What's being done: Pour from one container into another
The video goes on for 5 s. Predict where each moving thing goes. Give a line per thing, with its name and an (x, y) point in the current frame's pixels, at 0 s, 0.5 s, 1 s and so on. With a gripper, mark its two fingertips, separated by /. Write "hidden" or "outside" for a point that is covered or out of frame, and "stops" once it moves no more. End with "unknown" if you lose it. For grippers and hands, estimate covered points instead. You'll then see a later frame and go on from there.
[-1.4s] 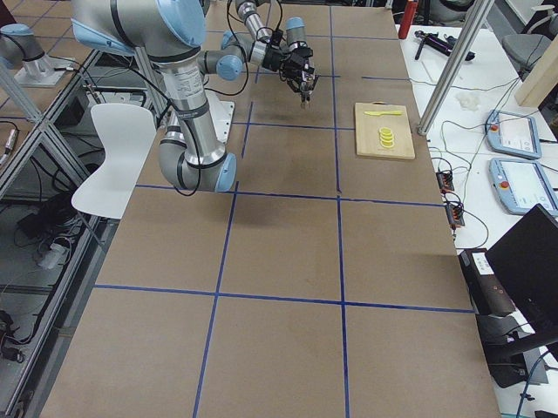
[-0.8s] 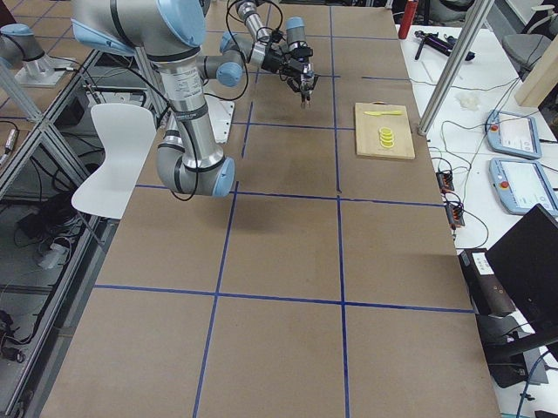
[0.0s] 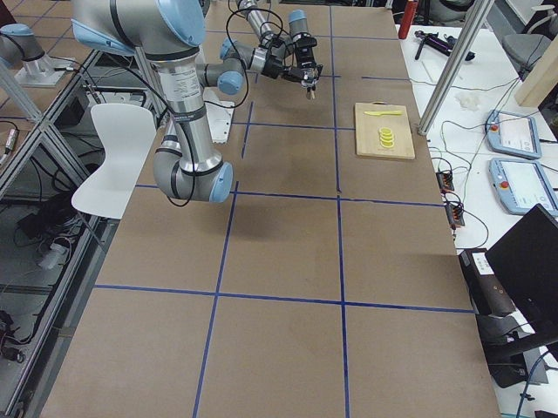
steel jigger: (310, 86) (307, 72) (303, 57) (301, 46) (301, 38) (301, 36) (301, 36) (302, 36) (301, 40) (300, 45) (299, 50)
robot's left gripper: (309, 96)/(305, 97) (307, 79)/(303, 80) (301, 66)/(297, 67) (301, 52)/(298, 53) (301, 46)/(297, 47) (295, 52)/(292, 53) (299, 46)/(297, 47) (300, 43)/(299, 45) (299, 49)/(298, 51) (299, 53)/(298, 55) (298, 57)/(296, 59)

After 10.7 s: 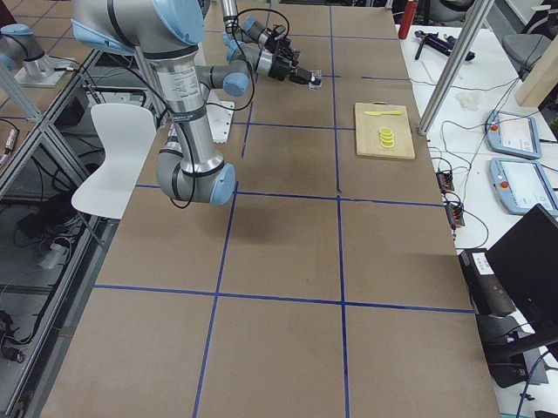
robot's left gripper: (293, 70)/(292, 71) (294, 70)/(292, 71) (294, 69)/(291, 72) (294, 69)/(291, 72) (295, 65)/(288, 72) (297, 59)/(291, 66) (299, 54)/(294, 61) (300, 48)/(293, 55) (315, 35)/(304, 43) (332, 11)/(321, 22) outside/(328, 11)

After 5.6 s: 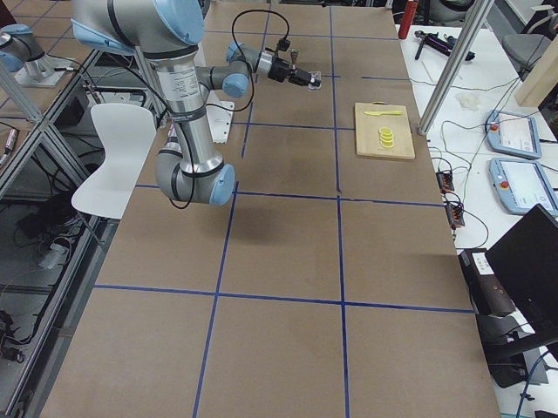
small clear glass cup: (315, 81) (315, 82) (315, 83) (314, 88) (313, 97) (311, 113) (308, 137) (304, 162) (302, 173) (298, 179) (295, 185)
robot's left gripper: (323, 5)/(319, 14) (308, 3)/(306, 11) outside outside outside stops
robot's right gripper: (317, 87)/(320, 85) (317, 87)/(320, 85) (316, 88)/(320, 86) (316, 94)/(319, 93) (316, 101)/(319, 101) (314, 119)/(316, 122) (311, 137)/(311, 144) (309, 162)/(309, 171) (307, 174)/(306, 183) (301, 179)/(301, 189) (298, 185)/(297, 194)

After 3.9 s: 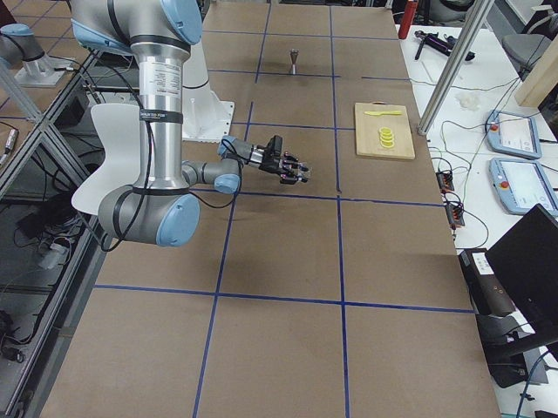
small clear glass cup: (303, 172) (298, 178) (295, 184) (294, 190) (293, 193) stops
robot's right gripper: (307, 172)/(307, 181) (302, 179)/(302, 188) (298, 183)/(298, 193) (297, 190)/(297, 199) (297, 194)/(296, 203) (295, 189)/(293, 206) (297, 186)/(295, 203) (298, 181)/(296, 198) (301, 172)/(300, 189) (323, 177)/(323, 193) (333, 199)/(338, 217)

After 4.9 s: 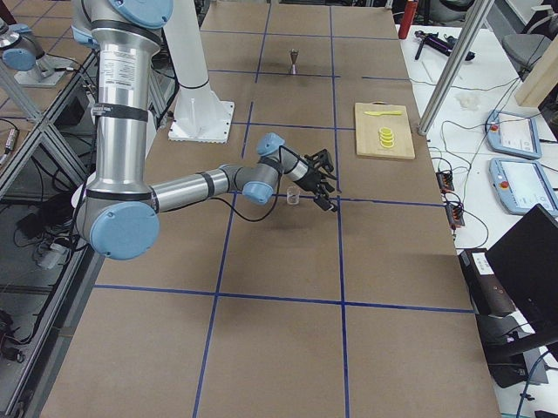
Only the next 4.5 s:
robot's right gripper: (332, 192)/(336, 209) (324, 226)/(334, 247) (301, 256)/(308, 284) (272, 270)/(271, 301) (267, 276)/(264, 307) (276, 271)/(273, 302) (284, 263)/(282, 294) (284, 258)/(283, 288) stops

